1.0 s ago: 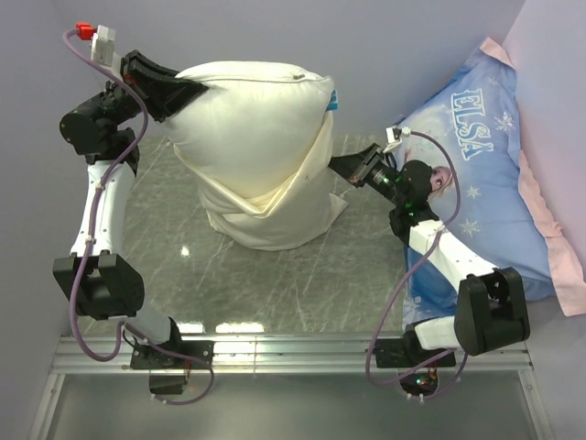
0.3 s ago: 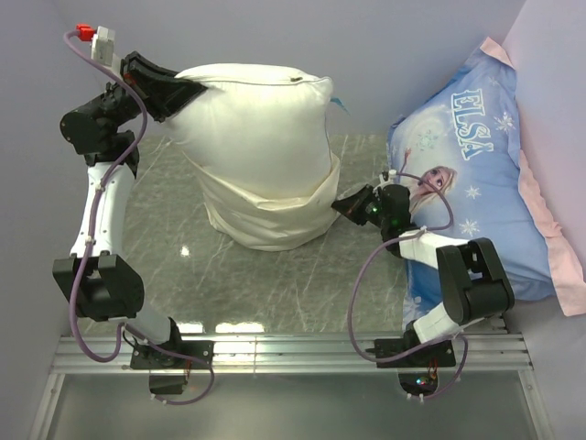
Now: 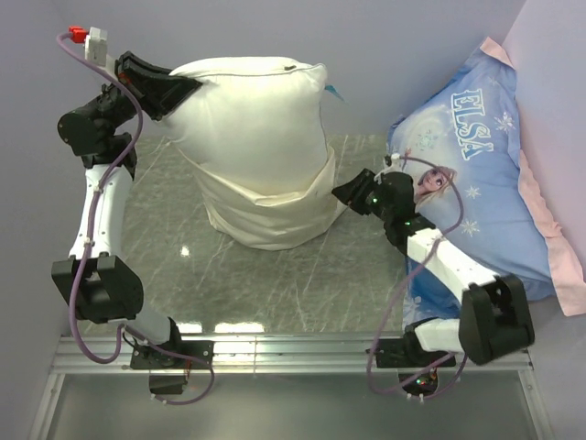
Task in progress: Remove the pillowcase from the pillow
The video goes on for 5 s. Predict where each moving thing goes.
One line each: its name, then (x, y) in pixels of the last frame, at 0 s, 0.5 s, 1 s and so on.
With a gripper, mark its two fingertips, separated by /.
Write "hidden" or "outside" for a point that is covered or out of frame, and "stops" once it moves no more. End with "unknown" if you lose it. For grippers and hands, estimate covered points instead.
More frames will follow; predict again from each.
white pillow: (255, 148) (273, 149) (283, 153) (305, 169) (310, 176) (311, 180) (333, 153) (354, 136) (365, 135) (371, 135) (373, 135)
cream pillowcase: (268, 207) (273, 209) (276, 211) (277, 212) (277, 212) (277, 212) (287, 181) (299, 159) (309, 152) (315, 150) (317, 149)
robot's left gripper: (200, 78)/(201, 79) (234, 79)/(234, 81) (251, 88)/(251, 89) (288, 106)/(287, 107) (310, 127)/(310, 128) (315, 108)/(316, 118) (203, 107)/(227, 105) (213, 191)/(225, 173) (238, 183)/(245, 168) (263, 175)/(269, 166) (269, 177)/(275, 169)
robot's right gripper: (334, 190)/(341, 195) (354, 145)/(370, 146) (354, 115)/(376, 109) (334, 96)/(360, 79) (308, 135)/(332, 118) (325, 131)/(325, 131) (383, 98)/(384, 98) (410, 95)/(410, 95) (433, 96)/(434, 96) (442, 97)/(443, 98) (443, 97)/(444, 98)

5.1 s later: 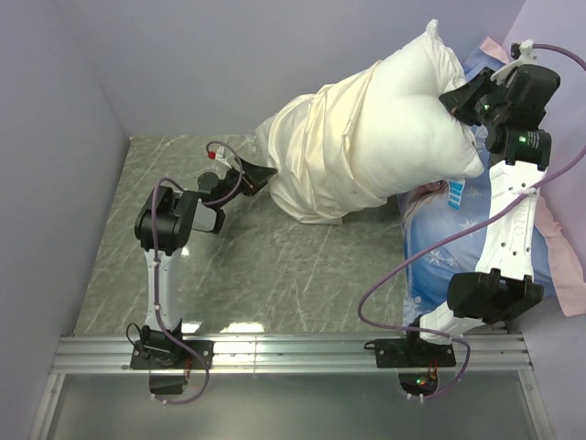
white pillow: (373, 135) (373, 134) (373, 132) (373, 123) (361, 118) (368, 117) (381, 139) (356, 152) (320, 191) stops
cream pillowcase: (317, 149) (317, 149) (316, 149) (292, 143) (259, 136) (212, 145) (189, 191) (207, 166) (228, 203) stops
robot's left gripper: (271, 179)/(276, 171) (271, 176)/(275, 171) (270, 171)/(270, 171) (209, 149)/(209, 149) (161, 142)/(161, 142) (94, 158)/(94, 158) (124, 106)/(124, 106) (177, 96)/(177, 96) (207, 219)/(210, 217) (200, 220)/(216, 205) (186, 196)/(210, 183)
robot's right gripper: (443, 97)/(444, 98) (443, 98)/(444, 98) (444, 97)/(445, 97) (453, 81)/(453, 82) (467, 83)/(467, 84) (497, 78)/(497, 79) (411, 76)/(411, 77) (360, 91)/(360, 91) (311, 186)/(312, 186) (315, 261)/(316, 261) (306, 247)/(329, 247)

